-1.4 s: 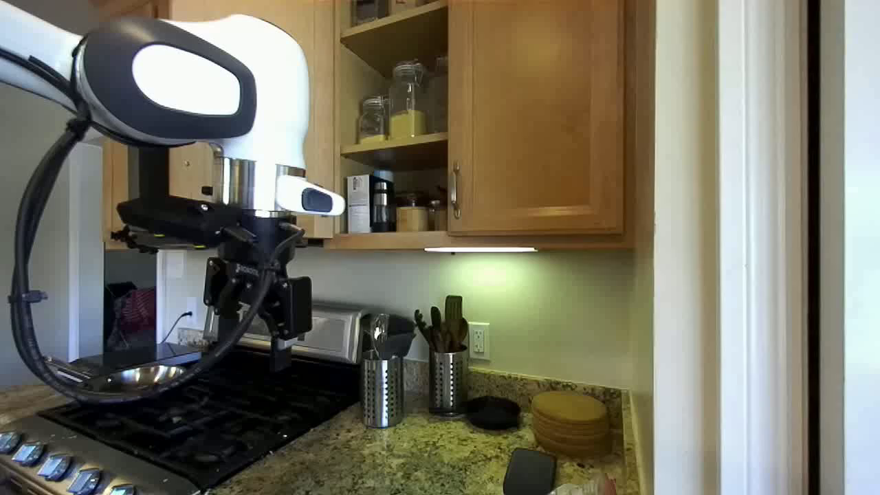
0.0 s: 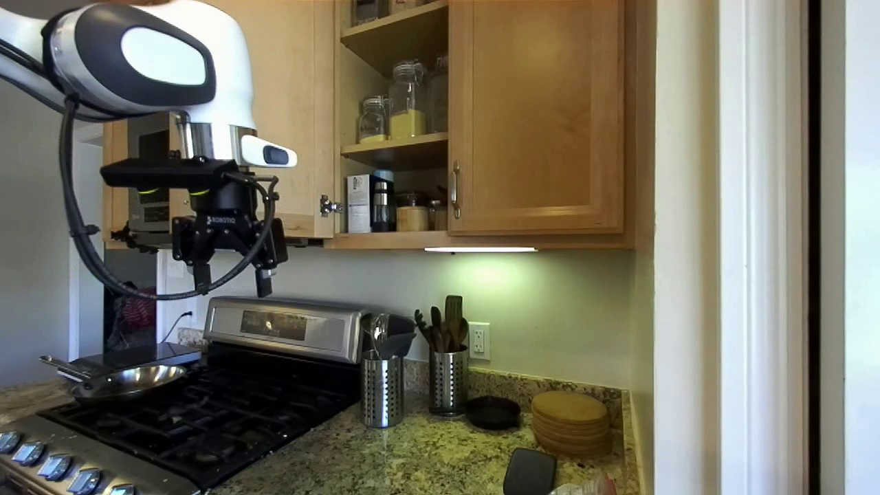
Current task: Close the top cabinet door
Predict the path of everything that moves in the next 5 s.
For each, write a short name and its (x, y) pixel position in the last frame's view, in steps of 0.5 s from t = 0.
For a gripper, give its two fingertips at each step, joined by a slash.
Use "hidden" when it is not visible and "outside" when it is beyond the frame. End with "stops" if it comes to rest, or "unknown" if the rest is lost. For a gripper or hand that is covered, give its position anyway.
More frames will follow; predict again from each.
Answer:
gripper: (265, 297)/(208, 294) (269, 250)/(221, 248) (277, 239)/(233, 237) (256, 235)/(213, 226) (247, 200)/(207, 189) (227, 167)/(185, 158) (202, 139)/(156, 130) (184, 132)/(137, 124) (209, 149)/(166, 145) (226, 147)/(186, 147) (235, 133)/(196, 137)

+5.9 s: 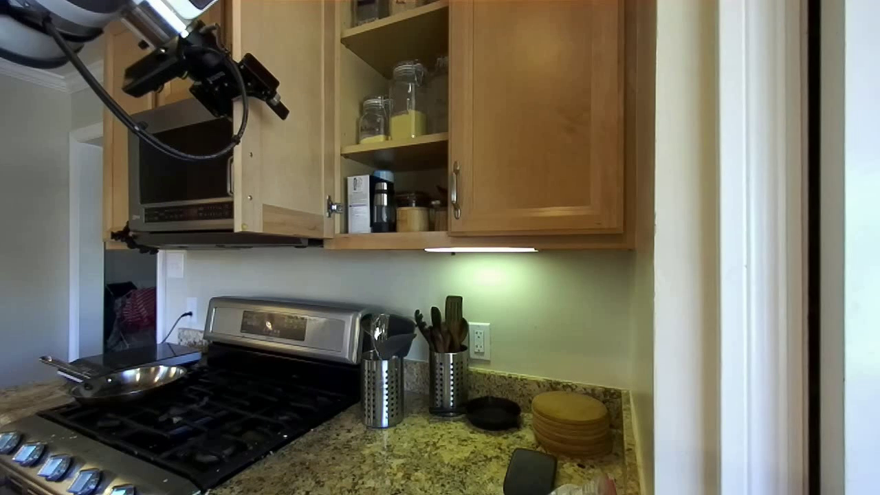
wooden cabinet door: (283, 117) (299, 117) (313, 117) (320, 117) (338, 117) (355, 117) (368, 117) (371, 117) (374, 117) stops
gripper: (285, 115)/(254, 128) (321, 128)/(293, 144) (329, 131)/(301, 148) (343, 151)/(317, 165) (373, 173)/(347, 185) (370, 153)/(346, 171) (317, 195)/(290, 203) (269, 257)/(244, 255) (259, 279)/(235, 274) stops

